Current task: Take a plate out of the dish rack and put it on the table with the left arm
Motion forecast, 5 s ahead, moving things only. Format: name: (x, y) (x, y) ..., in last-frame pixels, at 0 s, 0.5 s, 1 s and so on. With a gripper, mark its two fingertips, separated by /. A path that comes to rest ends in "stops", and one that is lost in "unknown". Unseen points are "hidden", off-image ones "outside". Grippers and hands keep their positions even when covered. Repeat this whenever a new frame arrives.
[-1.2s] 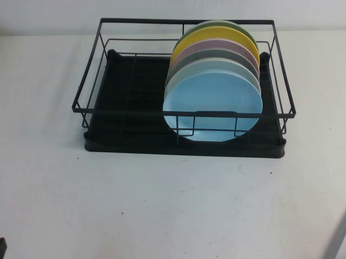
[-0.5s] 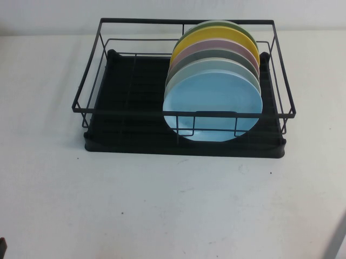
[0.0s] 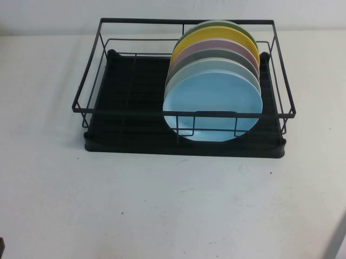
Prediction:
light blue plate: (212, 106) (212, 106) (212, 106) (212, 106) (212, 106) (213, 106) (213, 105) (213, 105) (216, 93) (214, 62) (186, 47)
robot's left gripper: outside outside (15, 216)/(15, 216) (75, 157)/(75, 158) (132, 70)/(143, 98) (187, 73)/(199, 97) (199, 62)/(213, 84) (208, 65)/(220, 85) (213, 73)/(216, 78) (211, 12)/(213, 16) (140, 14)/(143, 14)

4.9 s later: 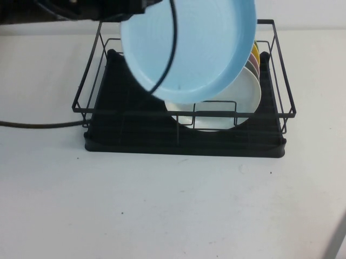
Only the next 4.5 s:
light blue plate: (188, 35) (178, 97) (168, 160) (167, 205) (180, 224) (182, 227) stops
robot's left gripper: outside (140, 112)/(142, 111) (131, 186)/(134, 185) (147, 198)/(150, 197) (144, 198)/(153, 197) (134, 159)/(144, 161) (91, 166)/(92, 166) (52, 181)/(52, 181) outside outside

